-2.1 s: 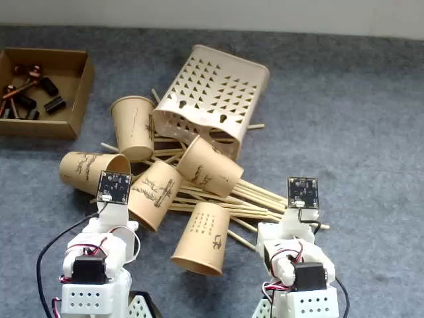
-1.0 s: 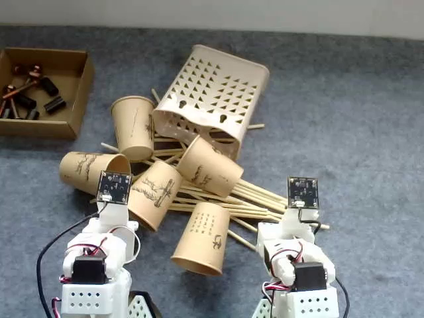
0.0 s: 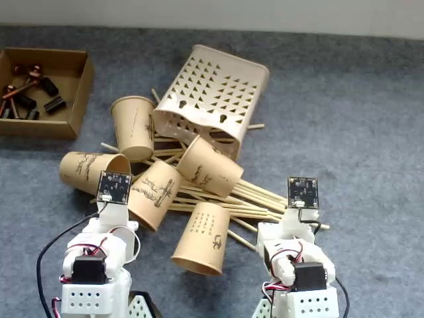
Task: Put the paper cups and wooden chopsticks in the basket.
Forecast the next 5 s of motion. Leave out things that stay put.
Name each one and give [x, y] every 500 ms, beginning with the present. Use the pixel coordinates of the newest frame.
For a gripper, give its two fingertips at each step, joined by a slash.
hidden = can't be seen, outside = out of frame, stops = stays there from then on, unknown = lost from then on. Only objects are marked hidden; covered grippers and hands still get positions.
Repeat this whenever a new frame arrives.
right gripper: [282, 225]/[288, 225] [282, 225]/[288, 225] [282, 225]/[288, 225] [282, 221]/[288, 221] [286, 201]/[291, 201] [290, 188]/[294, 187] [297, 182]/[301, 181] [304, 176]/[308, 175] [279, 174]/[289, 171] [246, 173]/[264, 167] [222, 164]/[246, 156]

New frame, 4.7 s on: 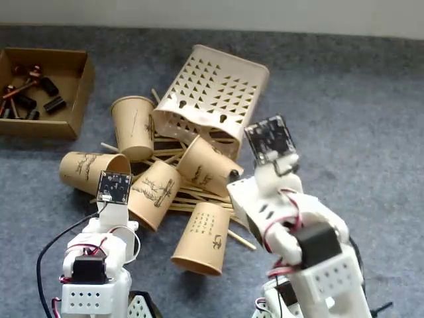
beige perforated plastic basket: [211, 101] [211, 101] [211, 101] [210, 100] [202, 106] [203, 114] [207, 116] [209, 122] [212, 129] [214, 122] [217, 112]
brown paper cup: [209, 167] [209, 167] [209, 167] [209, 167] [217, 175] [229, 185] [229, 189] stops
brown paper cup: [133, 128] [133, 128] [133, 128] [131, 128] [124, 128] stops
brown paper cup: [95, 174] [95, 174] [95, 174] [95, 174] [93, 176] [81, 193] [41, 229] hidden hidden hidden hidden
brown paper cup: [152, 195] [152, 195] [152, 195] [152, 196] [157, 202] [160, 207] stops
brown paper cup: [203, 240] [203, 240] [203, 240] [203, 240] [204, 241] [210, 246] [209, 247] [207, 247] [206, 250] stops
right gripper: [233, 172]/[254, 166] [215, 158]/[240, 150] [221, 152]/[242, 145] [228, 146]/[242, 142] [239, 146]/[245, 144] [249, 145]/[255, 144] [256, 137]/[261, 137] [258, 140]/[264, 140] [261, 144]/[266, 143] [263, 128]/[269, 127] [266, 112]/[271, 111]

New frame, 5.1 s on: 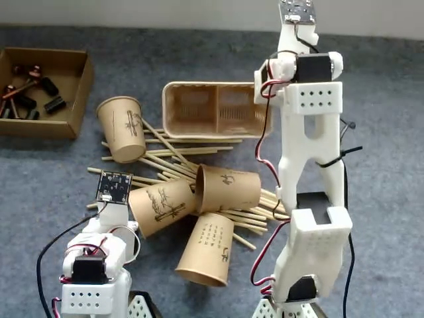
beige perforated plastic basket: [217, 110] [216, 92] [212, 83] [210, 83] [200, 88] [200, 100] [199, 111] [199, 121] [203, 121] [205, 113] [205, 108]
right gripper: [266, 109]/[272, 108] [266, 87]/[272, 86] [258, 73]/[264, 73] [255, 78]/[264, 78] [247, 85]/[264, 84] [248, 102]/[261, 101] [249, 115]/[259, 114] [250, 126]/[258, 126] [253, 123]/[260, 122] [256, 110]/[262, 110] [253, 104]/[260, 103]

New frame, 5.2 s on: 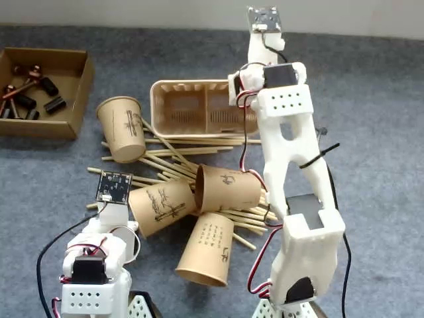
beige perforated plastic basket: [204, 109] [195, 97] [201, 91] [206, 85] [211, 81] stops
brown paper cup: [206, 250] [206, 250] [206, 250] [206, 250] [206, 250] [206, 250] [206, 250] [206, 250] [203, 255] [200, 259] [197, 263]
right gripper: [251, 106]/[258, 105] [246, 105]/[258, 105] [248, 99]/[262, 99] [250, 93]/[267, 93] [245, 99]/[263, 98] [209, 152]/[229, 146] [200, 178]/[220, 168] [201, 189]/[217, 178] [209, 186]/[221, 178] [217, 183]/[225, 178] [222, 168]/[227, 165]

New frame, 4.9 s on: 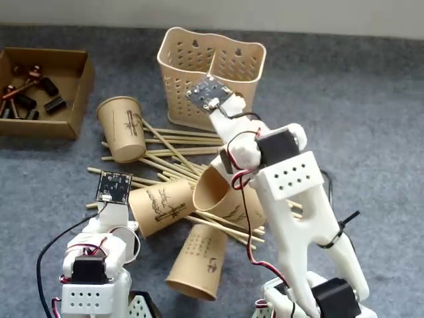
brown paper cup: [229, 197] [214, 145] [219, 83] [228, 38] [239, 27] [240, 38] [239, 58] [237, 68] [235, 70] stops
right gripper: [223, 180]/[229, 178] [218, 118]/[223, 116] [237, 57]/[242, 56] [257, 17]/[262, 16] [269, 9]/[274, 9] [268, 20]/[274, 21] [264, 44]/[270, 44] [256, 66]/[262, 67] [237, 73]/[242, 72] [229, 98]/[235, 96] [241, 148]/[246, 147]

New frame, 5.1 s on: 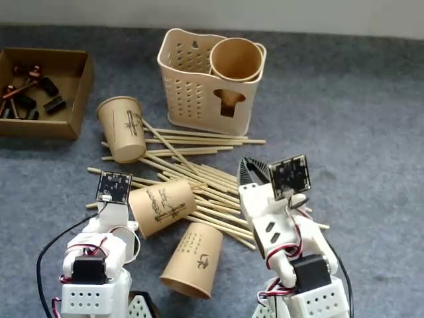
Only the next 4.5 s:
brown paper cup: [160, 207] [160, 207] [160, 207] [161, 210] [164, 217] stops
left gripper: [114, 216]/[121, 216] [114, 216]/[121, 216] [114, 216]/[121, 216] [102, 209]/[109, 209] [77, 194]/[83, 195] [27, 208]/[33, 209] [2, 244]/[8, 244] outside outside outside
right gripper: [243, 158]/[248, 158] [261, 169]/[266, 168] [267, 183]/[272, 182] [267, 197]/[272, 196] stops

